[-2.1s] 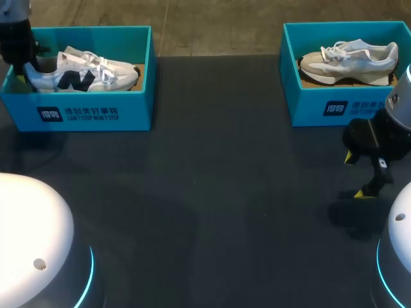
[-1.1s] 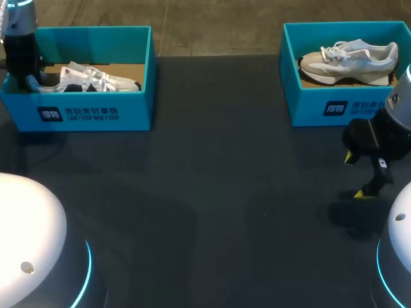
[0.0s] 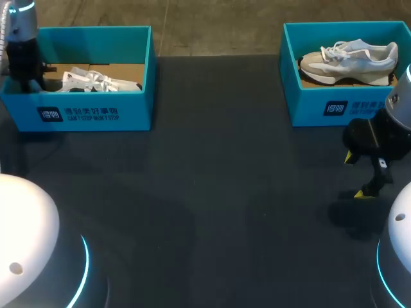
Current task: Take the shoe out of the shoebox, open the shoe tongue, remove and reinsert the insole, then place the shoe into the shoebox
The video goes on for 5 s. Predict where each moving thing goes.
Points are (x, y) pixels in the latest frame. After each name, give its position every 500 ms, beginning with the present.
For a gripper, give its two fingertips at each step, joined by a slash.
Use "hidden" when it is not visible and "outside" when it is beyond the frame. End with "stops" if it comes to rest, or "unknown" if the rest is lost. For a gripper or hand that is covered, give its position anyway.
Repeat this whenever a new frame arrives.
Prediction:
robot's left gripper: (40, 102)/(34, 102) (45, 98)/(33, 99) (49, 91)/(29, 93) (51, 79)/(21, 83) (41, 64)/(9, 68) (32, 59)/outside stops
robot's right gripper: (358, 196)/(350, 165) (358, 196)/(350, 165) (358, 196)/(350, 165) (358, 196)/(350, 165) (358, 196)/(350, 165) (358, 196)/(350, 165) (358, 196)/(350, 165) (363, 170)/(363, 142) (363, 140)/(375, 118) (362, 138)/(377, 117) (369, 108)/(395, 96)

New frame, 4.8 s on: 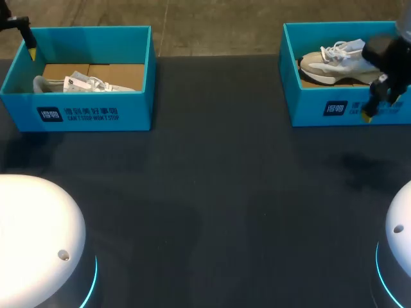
robot's right gripper: (366, 121)/(388, 104) (367, 90)/(396, 82) (364, 76)/(395, 72) (367, 50)/(399, 44) (366, 47)/(398, 38) (368, 44)/(399, 35) (369, 45)/(398, 35) (367, 45)/(396, 35) (374, 48)/(403, 40) (378, 52)/(402, 46) (384, 54)/(400, 51)

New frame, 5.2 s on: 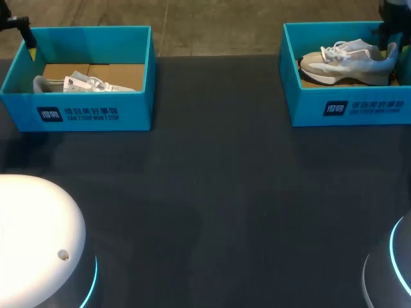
beige and white sneaker: (350, 63) (350, 63) (349, 63) (348, 63) (347, 62) (347, 62) (347, 61) (350, 55) (356, 39) (356, 27) (350, 18)
robot's right gripper: (386, 56)/(399, 53) (386, 59)/(398, 56) (385, 58)/(399, 56) (387, 60)/(395, 58) (382, 62)/(399, 59) (382, 66)/(396, 64) (386, 68)/(392, 67) (391, 57)/(396, 56) (403, 40)/(408, 39) (408, 22)/outside (407, 12)/outside

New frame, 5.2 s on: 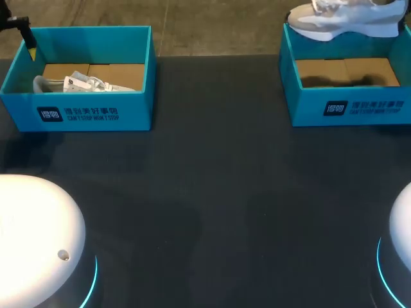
beige and white sneaker: (347, 14) (335, 31) (328, 43) (321, 53) (300, 82) (284, 101) (271, 120) (257, 144) (242, 166) (226, 185) (211, 198)
robot's right gripper: (402, 14)/(408, 13) (388, 37)/(395, 36) (386, 45)/(392, 44) (380, 57)/(387, 56) (360, 87)/(367, 86) (342, 106)/(349, 105) (341, 106)/(348, 106) (321, 142)/(328, 141) (303, 174)/(310, 173) (285, 189)/(292, 188) (270, 197)/(276, 196)

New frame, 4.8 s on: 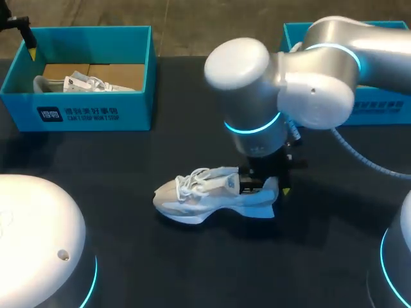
beige and white sneaker: (217, 195) (208, 202) (205, 207) stops
robot's right gripper: (276, 193)/(283, 193) (267, 201)/(273, 200) (264, 208)/(270, 208) (258, 208)/(273, 207) (244, 202)/(280, 200) (249, 190)/(286, 181) (262, 193)/(292, 173) (272, 194)/(292, 169) (296, 195)/(304, 166) (301, 193)/(308, 164) (310, 199)/(313, 168)

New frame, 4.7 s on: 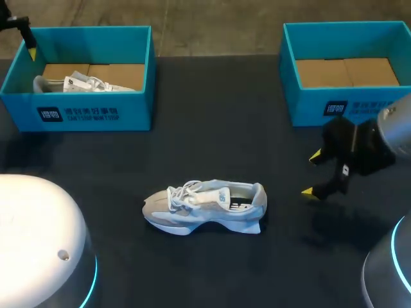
robot's right gripper: (306, 194)/(313, 165) (312, 198)/(312, 168) (309, 208)/(310, 177) (303, 218)/(304, 189) (289, 225)/(291, 196) (277, 225)/(281, 197) (265, 224)/(269, 195) (256, 223)/(259, 194) (249, 223)/(251, 193) (243, 225)/(243, 195) (240, 226)/(240, 195)

